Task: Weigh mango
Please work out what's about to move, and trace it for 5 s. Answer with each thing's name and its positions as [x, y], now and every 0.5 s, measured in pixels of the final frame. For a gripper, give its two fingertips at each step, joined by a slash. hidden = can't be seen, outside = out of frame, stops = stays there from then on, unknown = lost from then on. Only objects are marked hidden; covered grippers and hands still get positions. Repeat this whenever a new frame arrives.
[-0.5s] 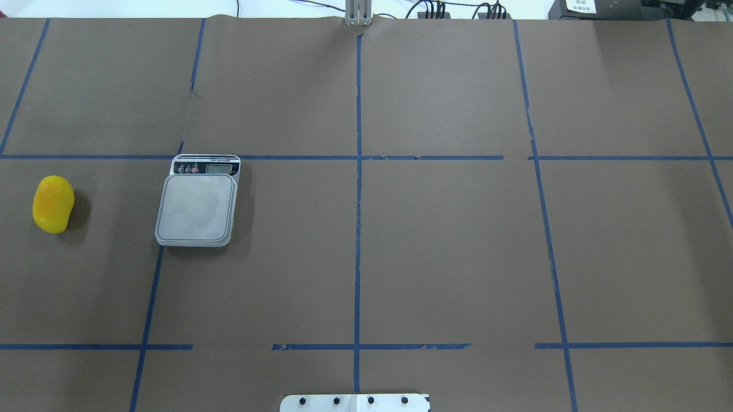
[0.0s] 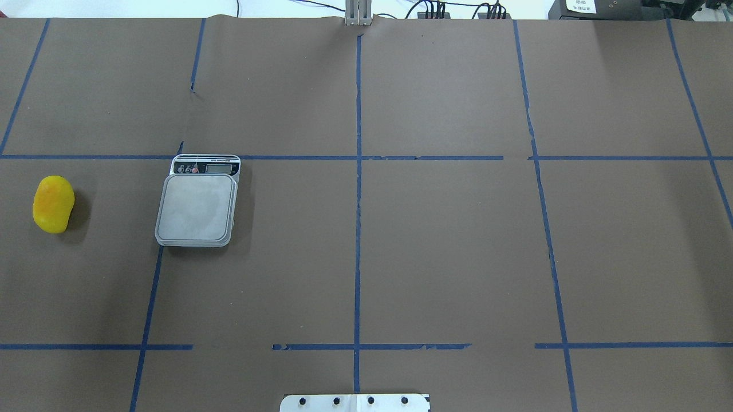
yellow mango: [54, 204] [54, 204] [54, 204] [54, 204] [55, 204] [56, 204] [57, 188] [79, 175] [171, 178] [191, 192] [191, 193]
black robot gripper: outside outside outside [63, 179]/[16, 186] [69, 189]/[25, 193] [75, 200]/[34, 201] [79, 185]/[36, 184] [101, 171]/[57, 168] [190, 174]/[150, 174] [209, 187]/[171, 191] [200, 176]/[151, 184]

